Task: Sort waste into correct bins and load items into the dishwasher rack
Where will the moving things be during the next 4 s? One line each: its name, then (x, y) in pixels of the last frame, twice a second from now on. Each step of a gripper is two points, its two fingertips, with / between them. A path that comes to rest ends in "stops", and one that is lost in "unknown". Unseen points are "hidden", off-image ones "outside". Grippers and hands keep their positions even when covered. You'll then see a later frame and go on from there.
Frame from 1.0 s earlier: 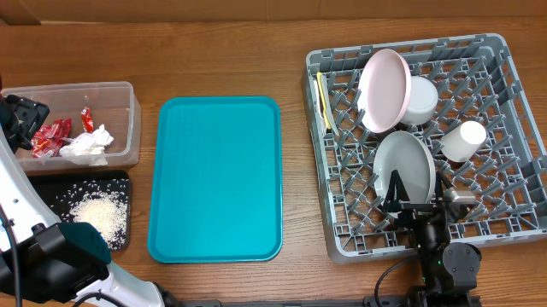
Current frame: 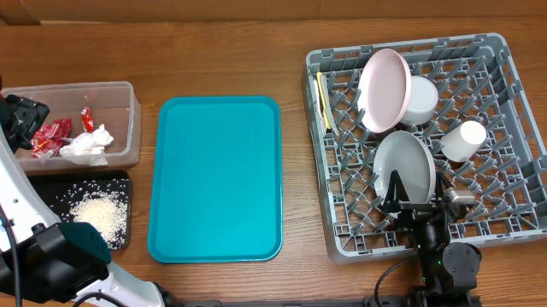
robot's left gripper: (7, 176)/(35, 131) (15, 175)/(49, 133) (94, 92)/(144, 69) (130, 138)/(180, 135) (136, 167)/(185, 169) (139, 183)/(184, 179) stops

